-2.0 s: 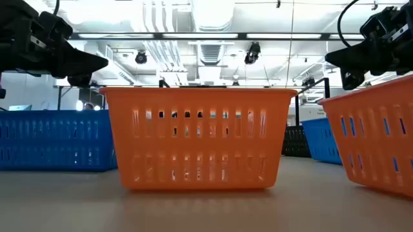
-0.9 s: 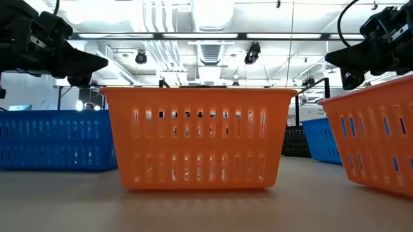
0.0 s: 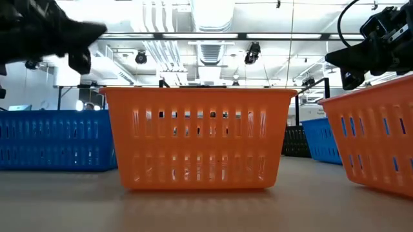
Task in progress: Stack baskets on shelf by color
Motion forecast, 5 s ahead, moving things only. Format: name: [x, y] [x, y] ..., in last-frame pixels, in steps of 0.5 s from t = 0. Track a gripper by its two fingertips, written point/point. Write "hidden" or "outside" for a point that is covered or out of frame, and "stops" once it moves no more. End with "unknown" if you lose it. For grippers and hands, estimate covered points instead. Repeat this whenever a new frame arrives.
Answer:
orange plastic basket: [199, 139] [199, 139] [199, 139] [199, 139] [199, 139] [207, 123] [248, 46] [214, 99] [192, 117] [186, 122] [188, 122]
robot's left gripper: [111, 37]/[111, 37] [133, 39]/[133, 39] [185, 10]/[185, 10] outside [183, 66]/[177, 24] [202, 144]/[207, 146] [264, 26]/[264, 26] [215, 99]/[215, 99] [193, 118]/[193, 118] [191, 123]/[191, 124] [193, 114]/[192, 116]

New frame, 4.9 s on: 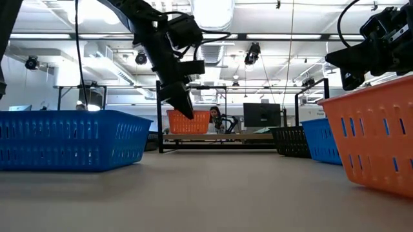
black plastic basket: [299, 142] [299, 142] [299, 142] [299, 142] [299, 142] [299, 142] [299, 142] [298, 133] [292, 97] [251, 101] [239, 113]
orange plastic basket: [389, 137] [389, 137] [389, 137] [389, 137] [389, 137] [389, 137] [389, 137] [393, 136] [407, 135] stops
robot's left gripper: [193, 117]/[192, 119] [193, 112]/[193, 113] [193, 113]/[193, 113] [193, 106]/[192, 108] [225, 67]/[224, 70] [286, 90]/[289, 94] [289, 131]/[287, 139] [292, 140]/[292, 140] [285, 79]/[285, 79] [245, 101]/[245, 101] [240, 105]/[240, 105]

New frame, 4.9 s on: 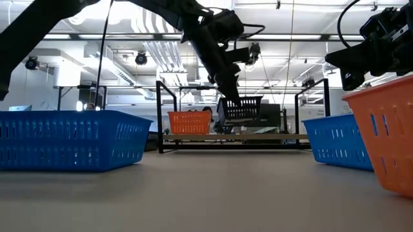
black plastic basket: [239, 111] [236, 122] stops
blue plastic basket: [357, 142] [357, 142] [357, 142] [357, 142] [357, 142] [357, 142] [357, 142] [357, 142] [340, 142] [317, 140] [318, 110]
robot's left gripper: [239, 106]/[239, 106] [236, 118]/[236, 118] [236, 119]/[236, 120] [240, 99]/[241, 100] [286, 54]/[287, 53] [333, 75]/[349, 67] outside outside [373, 127]/[411, 127] [364, 134]/[381, 134] [335, 97]/[336, 97]

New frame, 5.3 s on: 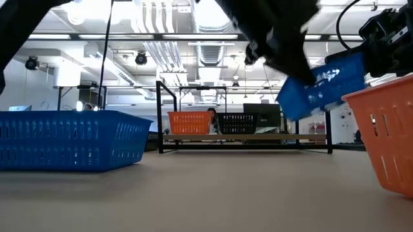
blue plastic basket: [321, 87] [298, 99] [292, 102] [289, 107] [286, 115] [285, 122] stops
robot's left gripper: [309, 85]/[309, 85] [289, 97]/[289, 97] [290, 99]/[290, 99] [283, 105]/[284, 105] [283, 102]/[285, 103] [288, 101]/[291, 103] [290, 118]/[292, 120] [294, 120]/[296, 122] [302, 111]/[304, 112] [269, 72]/[271, 73] [153, 16]/[154, 15]

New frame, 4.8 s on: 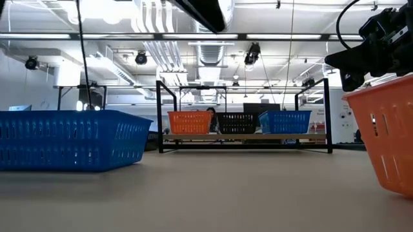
black plastic basket: hidden hidden hidden hidden [32, 109] [142, 44] [199, 78] [234, 99] [235, 103] [236, 106] [237, 108]
robot's left gripper: [220, 33]/[222, 33] [41, 29]/[38, 27] outside outside outside outside [245, 73]/[245, 73] [235, 97]/[235, 97] [238, 98]/[238, 98] [242, 94]/[244, 96] [241, 97]/[243, 100]

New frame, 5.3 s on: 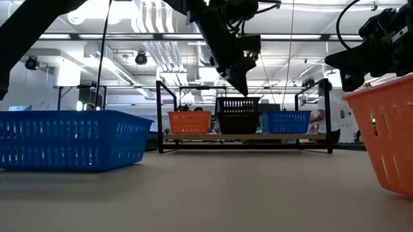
black plastic basket: [238, 110] [238, 115] [238, 121] stops
orange plastic basket: [407, 135] [407, 135] [407, 135] [407, 135] [407, 135] [406, 135] [384, 114] [283, 66] [193, 80] [193, 101] [196, 103]
robot's left gripper: [243, 93]/[245, 95] [248, 96]/[248, 96] [237, 79]/[237, 79] [260, 38]/[260, 38] outside outside/[388, 100] [399, 118]/[397, 120] [215, 65]/[215, 65] [182, 86]/[182, 86] [186, 99]/[186, 99] [185, 100]/[185, 101]

